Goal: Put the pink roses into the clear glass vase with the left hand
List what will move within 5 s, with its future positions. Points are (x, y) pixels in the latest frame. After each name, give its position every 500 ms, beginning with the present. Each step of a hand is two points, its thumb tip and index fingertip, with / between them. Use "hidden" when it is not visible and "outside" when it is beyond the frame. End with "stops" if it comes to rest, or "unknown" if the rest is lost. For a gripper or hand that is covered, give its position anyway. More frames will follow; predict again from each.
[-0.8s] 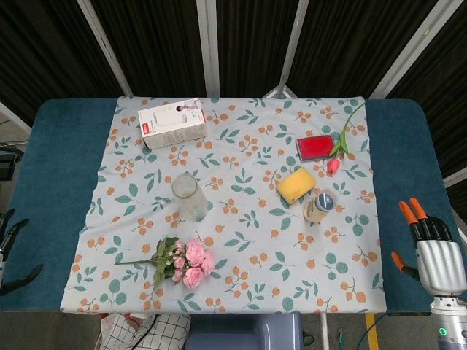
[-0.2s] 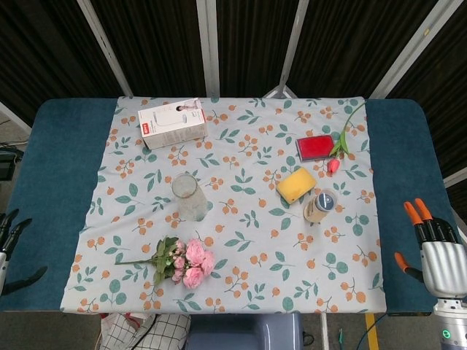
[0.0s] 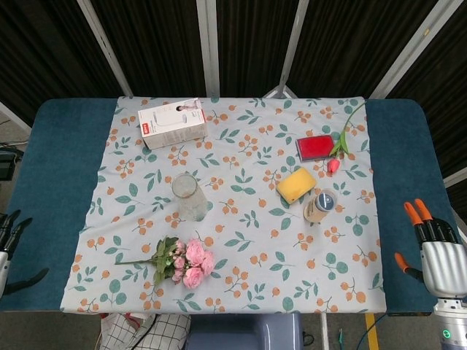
pink rose bouquet: (180, 262) (180, 262) (180, 262) (180, 262) (180, 262) (180, 262) (180, 262) (183, 261) (193, 261) (199, 236) (211, 184)
left robot hand: (48, 269)/(32, 219) (80, 271)/(72, 219) (121, 277)/(123, 226) (153, 281)/(160, 232) (169, 282)/(176, 234) (181, 282)/(187, 236) (182, 279)/(188, 244) (185, 273)/(189, 241) (177, 277)/(197, 234) (168, 256)/(201, 199) (177, 207)/(198, 154)
right robot hand: (396, 254)/(406, 203) (396, 254)/(405, 204) (395, 255)/(404, 204) (395, 255)/(404, 204) (396, 255)/(406, 204) (397, 255)/(408, 203) (397, 255)/(408, 203) (396, 256)/(408, 204) (395, 256)/(406, 204) (395, 255)/(407, 204) (401, 252)/(415, 202)

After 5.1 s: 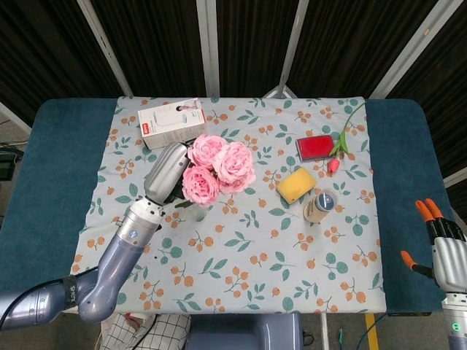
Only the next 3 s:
pink rose bouquet: (214, 172) (216, 148) (227, 157) (197, 167) (175, 175) (167, 177) (166, 179)
left robot hand: (180, 195)/(197, 144) (188, 172)/(201, 125) (201, 180)/(213, 137) (181, 192)/(200, 136) (166, 200)/(185, 137) (159, 203)/(159, 138) (144, 209)/(140, 149)
right robot hand: (403, 252)/(417, 202) (409, 245)/(426, 195) (409, 244)/(428, 195) (399, 249)/(411, 199) (387, 255)/(390, 205) (380, 259)/(381, 209) (378, 260)/(379, 209)

